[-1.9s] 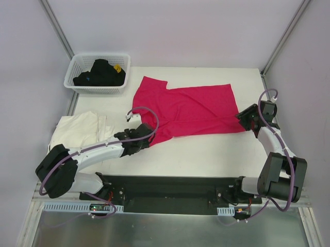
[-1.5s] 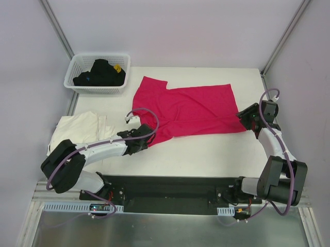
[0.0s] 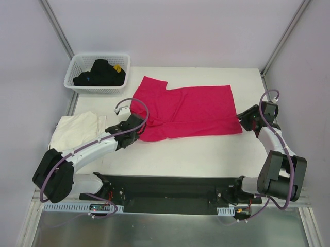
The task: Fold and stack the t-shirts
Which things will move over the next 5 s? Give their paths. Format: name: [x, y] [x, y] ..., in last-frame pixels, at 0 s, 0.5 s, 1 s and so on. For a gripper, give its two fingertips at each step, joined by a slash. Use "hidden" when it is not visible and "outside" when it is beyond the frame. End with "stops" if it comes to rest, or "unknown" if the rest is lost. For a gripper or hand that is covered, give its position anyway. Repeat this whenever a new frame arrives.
red t-shirt: [182, 111] [181, 111] [181, 111] [181, 111] [181, 111] [181, 111] [183, 112] [184, 115] [184, 117] [182, 118] [181, 118]
robot's left gripper: [130, 135]/[131, 135] [128, 136]/[129, 135] [128, 134]/[129, 134] [128, 134]/[129, 134] [128, 134]/[129, 134] [128, 134]/[129, 134] [128, 134]/[128, 134] [127, 134]/[127, 134] [129, 137]/[130, 137] [125, 138]/[128, 137] [122, 136]/[129, 134]
robot's right gripper: [237, 116]/[240, 121] [231, 118]/[235, 124] [230, 127]/[235, 133] [232, 132]/[237, 138] [234, 129]/[238, 135] [236, 131]/[238, 133] [241, 135]/[241, 135] [247, 137]/[248, 139] [249, 134]/[252, 139] [237, 124]/[240, 128] [234, 118]/[236, 123]

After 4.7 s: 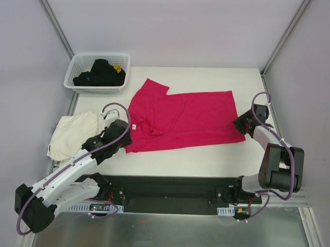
robot's left gripper: [121, 138]/[128, 136] [132, 123]/[137, 123] [141, 112]/[145, 113] [137, 119]/[141, 119] [138, 121]/[141, 121] [137, 115]/[141, 115] [138, 114]/[141, 114] [140, 114]/[140, 114] [141, 106]/[142, 106] [140, 106]/[141, 106] [134, 104]/[148, 103]
robot's right gripper: [233, 122]/[236, 126] [232, 117]/[235, 122] [232, 117]/[235, 122] [233, 117]/[236, 121] [233, 116]/[236, 121] [233, 116]/[236, 121] [234, 116]/[236, 121] [235, 117]/[238, 121] [235, 117]/[237, 122] [235, 118]/[238, 122] [223, 115]/[227, 119]

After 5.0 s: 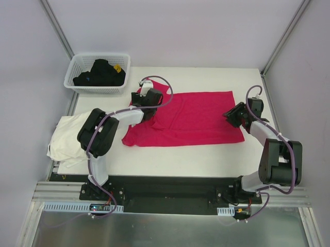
robot's left gripper: [134, 104]/[148, 103] [133, 100]/[145, 99] [134, 125]/[144, 124] [131, 134]/[140, 132] stops
robot's right gripper: [224, 115]/[227, 119] [224, 111]/[228, 115] [188, 106]/[192, 109] [160, 114]/[165, 116] [155, 128]/[160, 130] [155, 122]/[160, 124] [155, 122]/[160, 124] [156, 121]/[160, 123] [157, 121]/[160, 123] [155, 119]/[160, 122] [158, 120]/[158, 120]

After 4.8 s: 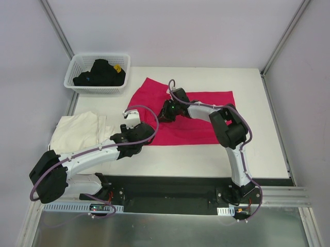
red t-shirt: [181, 116] [181, 116] [182, 116] [182, 115] [183, 115] [184, 115] [186, 115] [189, 115] stops
robot's left gripper: [130, 135]/[140, 134] [130, 134]/[141, 133] [132, 135]/[142, 135] [133, 137]/[143, 136] [134, 138]/[144, 137] [135, 132]/[145, 133] [148, 119]/[158, 120] [142, 128]/[150, 129] [137, 136]/[146, 135] [142, 126]/[151, 127] [146, 129]/[154, 130]
robot's right gripper: [157, 120]/[159, 121] [160, 120]/[160, 120] [165, 118]/[165, 118] [167, 115]/[167, 115] [168, 110]/[170, 111] [180, 110]/[185, 114] [189, 111]/[193, 115] [200, 113]/[204, 118] [202, 112]/[205, 117] [207, 94]/[211, 98] [220, 88]/[224, 92]

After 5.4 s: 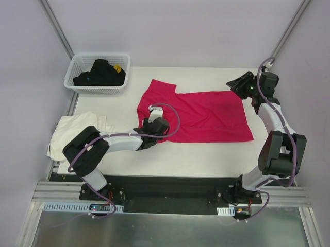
red t-shirt: [190, 115] [190, 115] [190, 115] [187, 116] [183, 117] stops
robot's left gripper: [150, 130]/[158, 131] [147, 135]/[156, 135] [145, 139]/[153, 138] [130, 140]/[138, 137] [126, 141]/[134, 138] [123, 131]/[131, 128] [128, 114]/[137, 112] [131, 92]/[141, 91] [136, 83]/[152, 85] [142, 80]/[157, 84] [139, 79]/[153, 82]
robot's right gripper: [228, 83]/[232, 88] [249, 72]/[253, 77] [266, 59]/[269, 65] [271, 61]/[274, 68] [264, 69]/[266, 77] [232, 88]/[234, 95] [226, 94]/[228, 101] [232, 93]/[234, 101] [237, 92]/[239, 99] [238, 88]/[240, 95] [234, 89]/[236, 95]

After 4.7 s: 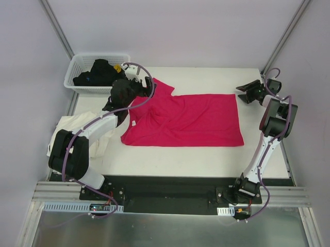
robot's left gripper: [141, 80]/[156, 83] [137, 78]/[151, 81] [131, 80]/[145, 80] [132, 83]/[146, 82] [136, 87]/[149, 87] [139, 85]/[151, 84] [146, 88]/[157, 86] [146, 79]/[156, 77] [145, 79]/[155, 76] [145, 83]/[155, 80] [148, 86]/[153, 84]
robot's right gripper: [237, 88]/[239, 95] [231, 89]/[232, 95] [229, 95]/[229, 96] [230, 96]/[230, 96] [235, 98]/[235, 98] [235, 98]/[235, 98] [234, 98]/[234, 98] [233, 101]/[233, 101] [233, 102]/[233, 102] [233, 102]/[233, 102] [235, 97]/[235, 97]

